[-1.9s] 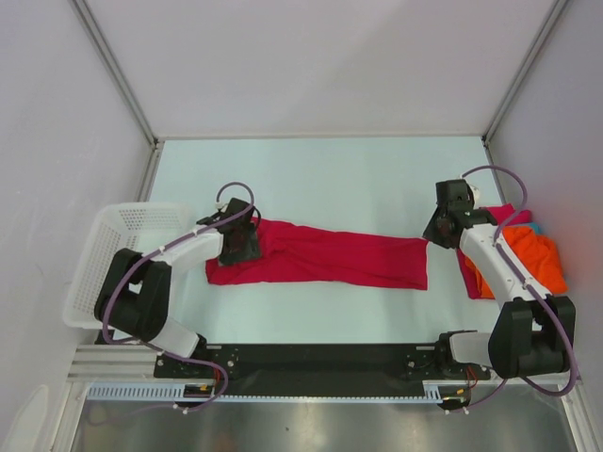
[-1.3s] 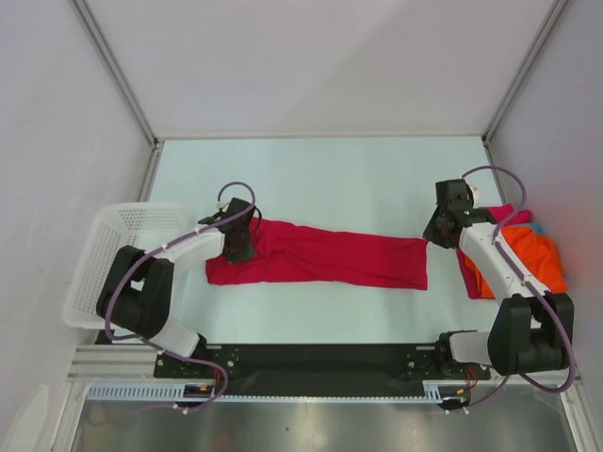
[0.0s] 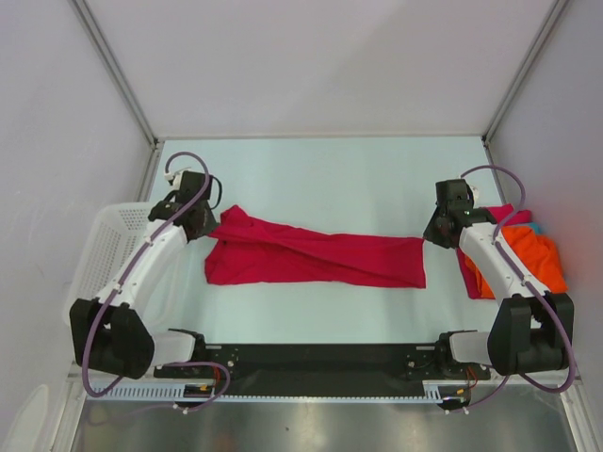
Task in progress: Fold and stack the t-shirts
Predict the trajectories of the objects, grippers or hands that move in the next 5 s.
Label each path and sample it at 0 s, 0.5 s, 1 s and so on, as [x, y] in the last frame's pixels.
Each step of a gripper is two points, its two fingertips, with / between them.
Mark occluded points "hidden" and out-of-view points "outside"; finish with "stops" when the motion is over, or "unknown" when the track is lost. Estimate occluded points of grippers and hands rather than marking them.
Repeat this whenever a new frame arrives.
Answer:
robot's left gripper: [203, 229]/[203, 229] [200, 246]/[200, 246] [189, 254]/[213, 245] [223, 226]/[245, 219] [255, 226]/[271, 223] [255, 243]/[268, 241] [257, 243]/[264, 242] [258, 243]/[263, 242] [260, 250]/[261, 250] [256, 243]/[256, 243] [251, 273]/[251, 273]

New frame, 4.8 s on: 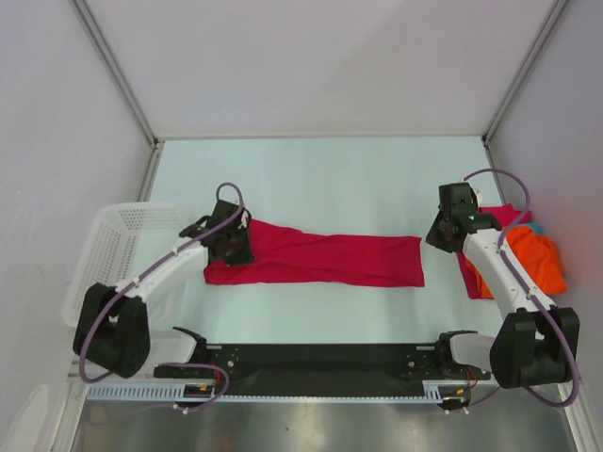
robot's left gripper: [252, 261]/[252, 261] [252, 290]/[256, 289] [242, 275]/[260, 268] [254, 261]/[272, 256] [250, 271]/[268, 265] [243, 286]/[260, 279] [243, 266]/[260, 259] [242, 258]/[258, 251] [235, 275]/[251, 267] [234, 291]/[249, 283] [233, 272]/[248, 263]

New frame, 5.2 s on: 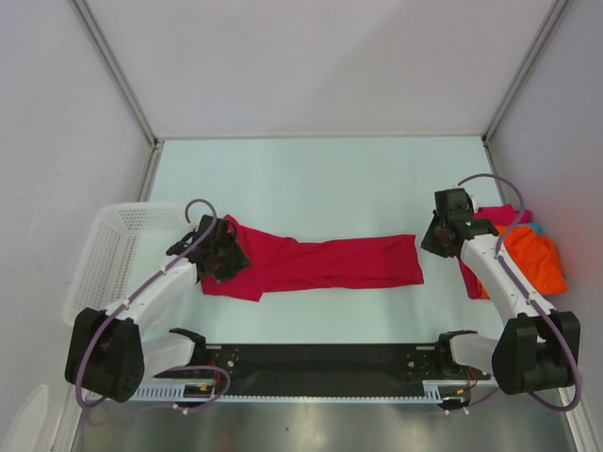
red t-shirt: [300, 264] [300, 263] [301, 262] [303, 255] [298, 250] stops
robot's left gripper: [234, 274]/[249, 264] [240, 284]/[252, 272] [243, 276]/[253, 262] [242, 253]/[252, 239] [218, 220]/[227, 205] [220, 216]/[231, 204] [224, 191]/[240, 182] [216, 218]/[233, 209] [211, 226]/[229, 217] [208, 232]/[227, 225] [207, 240]/[226, 233]
robot's right gripper: [427, 247]/[431, 249] [423, 235]/[427, 237] [419, 227]/[423, 228] [415, 227]/[419, 228] [416, 225]/[420, 227] [413, 226]/[417, 227] [347, 224]/[355, 225] [280, 226]/[289, 224] [267, 231]/[274, 230] [279, 220]/[282, 220] [314, 194]/[320, 195]

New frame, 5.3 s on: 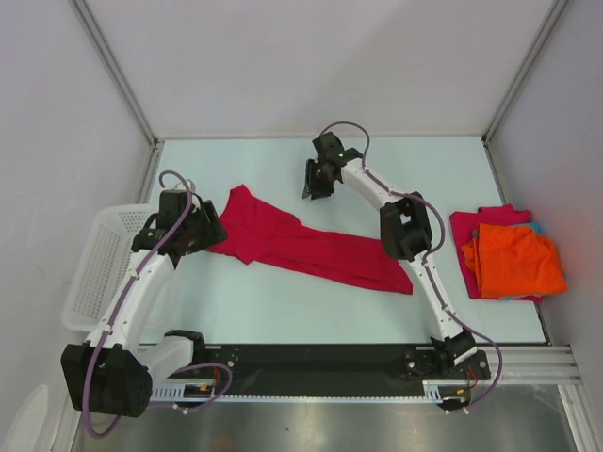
red t-shirt: [298, 249] [298, 249] [305, 245] [346, 217] [353, 212] [355, 210] [355, 210] [355, 210] [355, 210] [354, 210] [349, 211]
robot's left gripper: [207, 241]/[226, 234] [209, 244]/[228, 236] [208, 243]/[227, 235] [201, 244]/[221, 236] [203, 248]/[222, 240] [212, 248]/[231, 240] [296, 271]/[309, 268] [347, 277]/[361, 281] [358, 274]/[376, 281] [359, 268]/[377, 275] [371, 272]/[373, 272]
robot's right gripper: [304, 198]/[311, 199] [279, 222]/[286, 223] [281, 227]/[281, 227] [336, 185]/[336, 185] [352, 173]/[358, 176] [370, 170]/[376, 173] [390, 157]/[398, 161] [389, 179]/[397, 183] [393, 165]/[402, 169] stops

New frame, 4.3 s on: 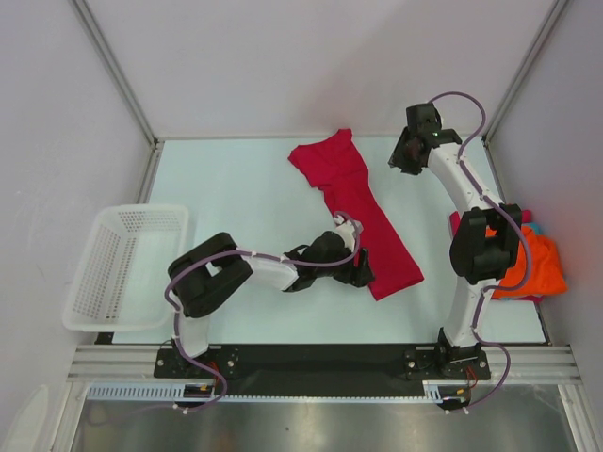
red t-shirt: [355, 210] [351, 211] [346, 212] [329, 218] [323, 235] [321, 243] [321, 243] [321, 243] [320, 244] [319, 244] [319, 237]
robot's left gripper: [357, 270]/[375, 277] [368, 266]/[383, 271] [350, 270]/[350, 270] [307, 264]/[307, 264] [299, 299]/[299, 299] [293, 309]/[301, 308] [280, 316]/[305, 313] [283, 322]/[306, 318] [294, 323]/[309, 320] [294, 328]/[294, 328] [297, 310]/[297, 310]
robot's right gripper: [393, 166]/[402, 170] [394, 168]/[403, 172] [396, 169]/[404, 172] [380, 192]/[388, 195] [351, 256]/[361, 258] [341, 291]/[353, 294] [343, 319]/[355, 322] [333, 331]/[345, 333] [334, 332]/[341, 333] [337, 329]/[337, 329] [331, 307]/[331, 307]

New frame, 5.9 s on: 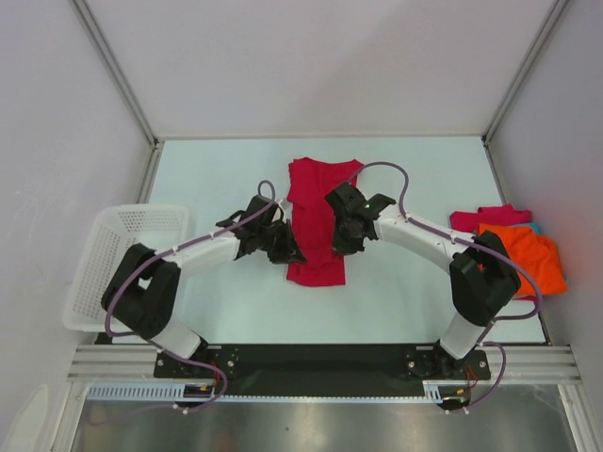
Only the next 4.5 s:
robot's left gripper: [305, 260]/[305, 260] [298, 242]/[298, 242] [293, 243]/[309, 236] [287, 242]/[310, 232] [271, 247]/[294, 237] [260, 261]/[284, 252] [253, 262]/[278, 253] [249, 264]/[274, 255] [251, 273]/[276, 263] [256, 277]/[280, 267]
robot's right gripper: [337, 254]/[337, 254] [335, 252]/[335, 252] [330, 234]/[332, 234] [327, 235]/[335, 236] [319, 227]/[327, 227] [308, 256]/[316, 255] [311, 244]/[317, 244] [307, 225]/[312, 225] [336, 214]/[342, 214] [346, 240]/[355, 240]

